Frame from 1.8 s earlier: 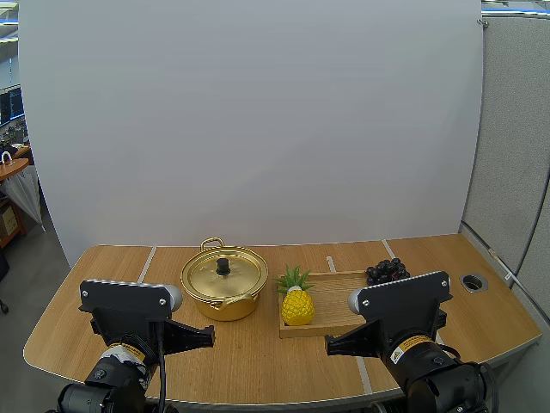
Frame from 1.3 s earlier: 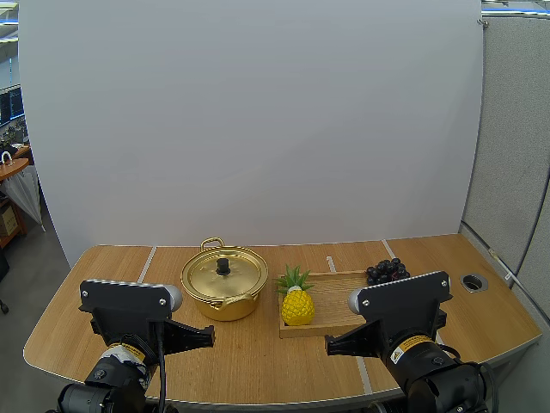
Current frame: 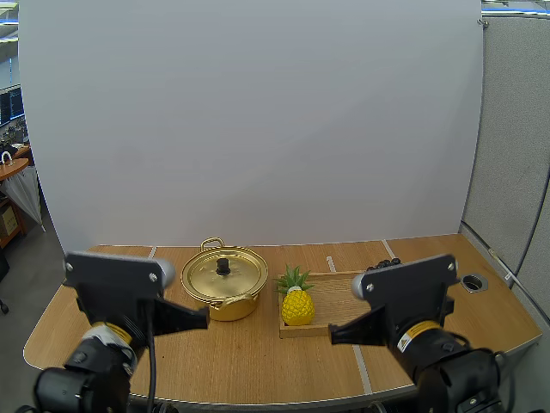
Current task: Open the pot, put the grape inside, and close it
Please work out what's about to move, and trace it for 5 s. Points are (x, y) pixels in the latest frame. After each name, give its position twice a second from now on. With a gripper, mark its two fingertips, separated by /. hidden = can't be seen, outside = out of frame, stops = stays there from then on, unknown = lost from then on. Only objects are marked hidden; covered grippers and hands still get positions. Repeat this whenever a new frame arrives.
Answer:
robot's left gripper: (165, 283)/(165, 283) (135, 239)/(135, 239) (156, 227)/(156, 227) (193, 210)/(195, 210) (178, 210)/(220, 220) (190, 212)/(228, 230) (207, 223)/(235, 239) (214, 233)/(239, 250) (211, 246)/(235, 263) (212, 247)/(235, 263) (214, 251)/(238, 266)
robot's right gripper: (374, 308)/(375, 308) (394, 250)/(394, 250) (395, 234)/(395, 234) (378, 248)/(378, 248) (352, 252)/(390, 248) (348, 259)/(394, 254) stops

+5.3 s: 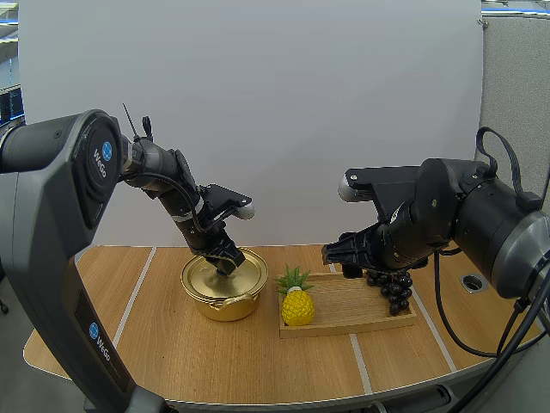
gold pot lid with black knob: (224, 274) (223, 237) (199, 83) (180, 18) (176, 5) stops
bunch of dark grapes: (391, 283) (391, 283) (391, 283) (391, 283) (391, 283) (391, 283) (391, 283) (391, 283) (389, 283) (388, 276) (386, 269)
robot's left gripper: (222, 256)/(234, 263) (222, 243)/(232, 248) (188, 39)/(202, 46) outside stops
robot's right gripper: (346, 260)/(393, 255) (346, 260)/(393, 255) (346, 260)/(393, 256) (372, 256)/(420, 252) (384, 261)/(431, 255) (387, 266)/(427, 260) (385, 265)/(422, 258) (381, 276)/(415, 270) (378, 284)/(411, 277) (384, 282)/(406, 277) (385, 278)/(406, 274)

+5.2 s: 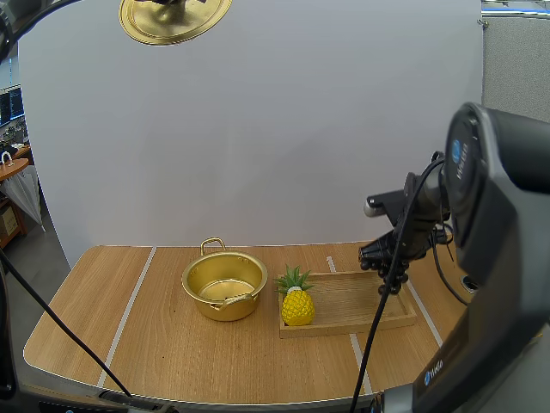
bunch of dark grapes: (385, 267) (327, 257) (273, 260) (236, 261) (230, 266) (228, 278) (226, 282) stops
robot's right gripper: (388, 261)/(407, 258) (322, 238)/(337, 232) (255, 241)/(264, 236) (237, 242)/(244, 238) (229, 249)/(236, 245) (225, 269)/(231, 266) (218, 274)/(237, 263) (212, 255)/(243, 238) (226, 232)/(263, 215) (247, 234)/(287, 215) (292, 242)/(337, 220)

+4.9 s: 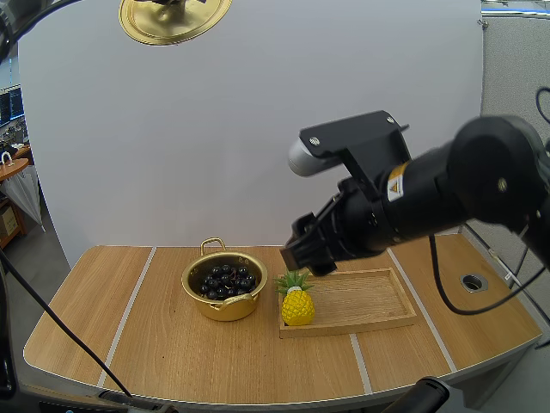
gold pot lid with black knob: (175, 4) (175, 4) (175, 4) (176, 13) (180, 52) (197, 136) (214, 215) (220, 254) (222, 268) (223, 272) (224, 274)
robot's left gripper: outside outside outside outside (171, 25)/(187, 32) (195, 113)/(207, 121) (211, 188)/(221, 196) (219, 234)/(228, 239) (220, 250)/(229, 256) (222, 252)/(230, 257) (223, 258)/(232, 263)
robot's right gripper: (280, 232)/(325, 210) (346, 267)/(354, 263) (348, 271)/(348, 271) stops

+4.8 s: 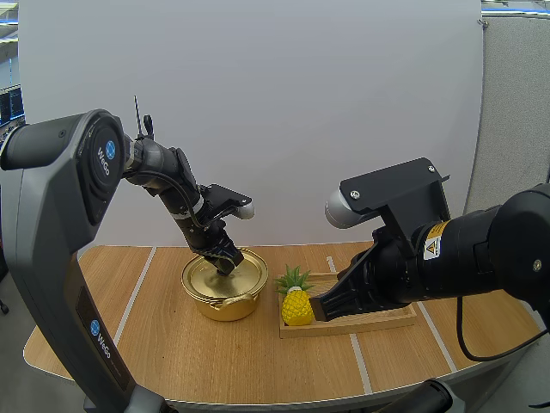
robot's left gripper: (223, 258)/(232, 264) (222, 256)/(234, 264) (213, 204)/(238, 222) (198, 142)/(231, 170) (165, 105)/(217, 146) (172, 180)/(211, 210) (202, 251)/(202, 251) (171, 202)/(171, 202) (146, 224)/(146, 224) (165, 265)/(165, 265) (181, 293)/(182, 293)
robot's right gripper: (347, 274)/(347, 274) (347, 274)/(347, 274) (347, 274)/(347, 274) (347, 274)/(347, 274) (347, 274)/(348, 274) (371, 267)/(371, 267) (383, 267)/(383, 267) (380, 222)/(381, 222) (372, 259)/(373, 259) (366, 288)/(366, 288) (362, 307)/(362, 307)

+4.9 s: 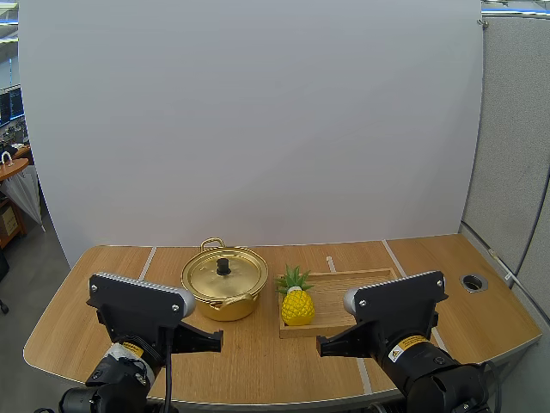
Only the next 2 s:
robot's left gripper: (180, 290)/(180, 290) (179, 294)/(180, 294) (166, 297)/(166, 297) stops

